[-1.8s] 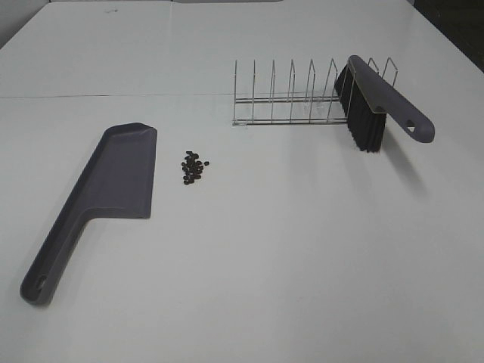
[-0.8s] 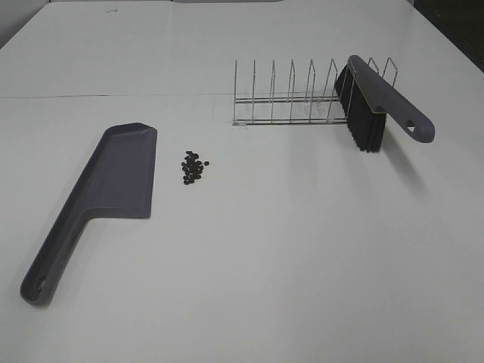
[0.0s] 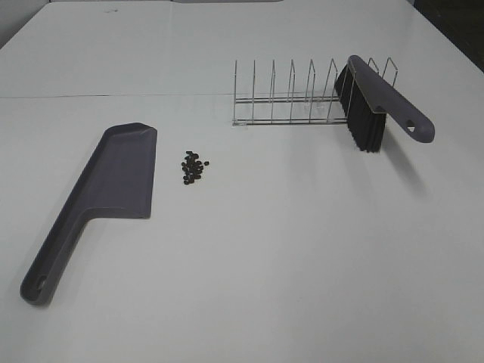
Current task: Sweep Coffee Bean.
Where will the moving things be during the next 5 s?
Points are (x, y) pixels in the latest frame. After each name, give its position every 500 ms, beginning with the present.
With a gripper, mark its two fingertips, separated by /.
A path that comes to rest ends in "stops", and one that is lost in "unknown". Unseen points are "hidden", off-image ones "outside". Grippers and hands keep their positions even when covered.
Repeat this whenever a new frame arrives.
left gripper: outside outside outside outside outside outside (0, 207)/(27, 206) (17, 234)/(68, 232) (27, 247)/(82, 246) (41, 251)/(74, 252) (44, 243)/(71, 245)

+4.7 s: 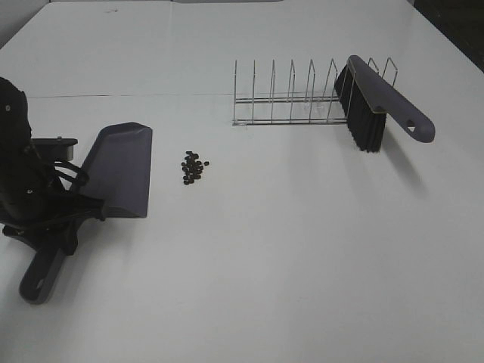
gray dustpan: (97, 194) (95, 184) (96, 183) (97, 183) (98, 183) (98, 182) (99, 180) (100, 178) (100, 178) (102, 179) (109, 184)
gray brush with black bristles: (377, 104) (377, 104) (377, 104) (377, 104) (377, 104) (377, 104) (377, 104) (379, 103) (386, 90) (406, 52) (419, 23)
left gripper: (46, 252)/(71, 254) (44, 239)/(70, 242) (42, 234)/(70, 237) (42, 234)/(70, 237) (42, 234)/(70, 237) (44, 232)/(72, 235) (45, 229)/(73, 232) (45, 227)/(73, 230) (45, 227)/(73, 230) (47, 227)/(75, 230) (54, 234)/(81, 237)
right gripper: outside outside outside outside outside (368, 36)/(413, 34) (362, 71)/(399, 70) (360, 93)/(388, 92) (366, 87)/(388, 84) (383, 48)/(408, 45) (394, 18)/(421, 15)

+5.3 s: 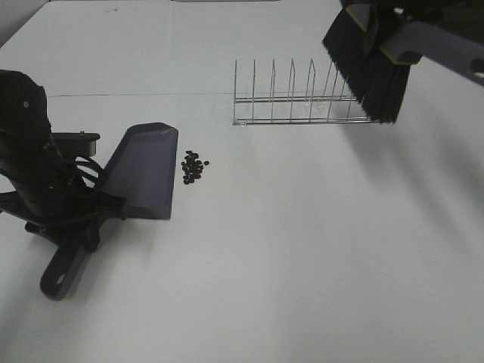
gray brush with black bristles: (396, 53) (326, 143) (259, 185) (188, 177) (190, 138) (241, 73) (364, 48) (403, 93) (412, 110) (425, 135) (423, 142)
pile of coffee beans: (193, 167) (193, 167) (187, 168) (147, 175) (119, 194) stops
right gripper: (367, 53)/(396, 48) (297, 145)/(324, 141) (234, 180)/(259, 176) (161, 175)/(187, 171) (165, 134)/(192, 130) (210, 63)/(238, 58) (334, 42)/(361, 38) (377, 90)/(402, 87) (386, 109)/(411, 105) (400, 135)/(426, 131) (398, 141)/(424, 138)

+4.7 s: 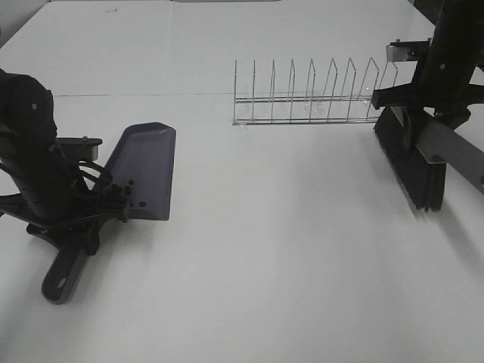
gray dustpan: (119, 195) (119, 195) (119, 195) (119, 195) (119, 195) (127, 194) (149, 190) (161, 188) stops
gray brush with black bristles: (431, 150) (415, 135) (402, 129) (388, 124) (371, 112) (365, 112) (368, 112) stops
pile of coffee beans: (119, 194) (119, 194) (119, 194) (119, 194) (119, 194) (127, 193) (148, 190) (160, 188) stops
left gripper: (66, 251)/(92, 255) (66, 251)/(92, 255) (66, 251)/(92, 255) (66, 251)/(92, 255) (66, 251)/(92, 255) (74, 249)/(100, 253) (98, 242)/(124, 246) (92, 219)/(118, 223) (53, 177)/(78, 180) (13, 135)/(38, 138) outside
right gripper: (408, 150)/(434, 147) (390, 133)/(415, 130) (376, 126)/(401, 123) (366, 121)/(393, 118) (353, 108)/(388, 106) (346, 99)/(400, 94) (349, 73)/(407, 67) (355, 58)/(417, 52) (365, 55)/(431, 50) (375, 52)/(445, 48) (443, 101)/(482, 98)

